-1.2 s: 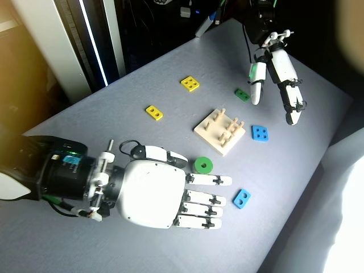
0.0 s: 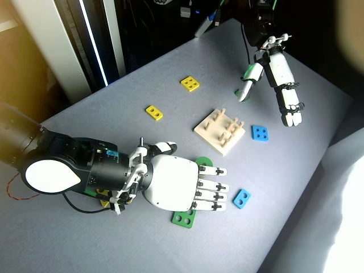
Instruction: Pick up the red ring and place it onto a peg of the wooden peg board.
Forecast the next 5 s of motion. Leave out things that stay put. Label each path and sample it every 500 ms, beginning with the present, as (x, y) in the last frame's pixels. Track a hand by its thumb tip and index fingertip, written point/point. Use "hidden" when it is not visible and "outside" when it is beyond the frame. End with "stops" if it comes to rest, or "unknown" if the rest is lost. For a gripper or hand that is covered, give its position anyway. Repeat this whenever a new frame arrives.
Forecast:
left robot hand: (175, 147)/(226, 172) (181, 152)/(228, 174) (184, 155)/(229, 178) (187, 156)/(228, 178) (190, 158)/(227, 176) (192, 159)/(226, 175) (193, 160)/(225, 174) (193, 160)/(223, 172) (197, 148)/(225, 155) (206, 126)/(229, 123) (208, 119)/(229, 112)

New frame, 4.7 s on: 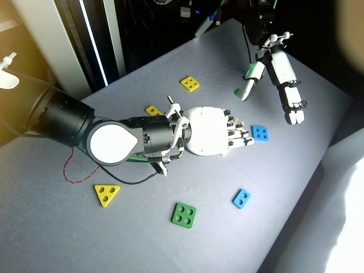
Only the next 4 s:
left robot hand: (208, 119)/(229, 113) (209, 118)/(229, 111) (212, 117)/(233, 110) (213, 117)/(234, 110) (214, 116)/(234, 110) (215, 116)/(235, 110) (213, 116)/(232, 109) (211, 113)/(235, 106) (206, 104)/(246, 99)

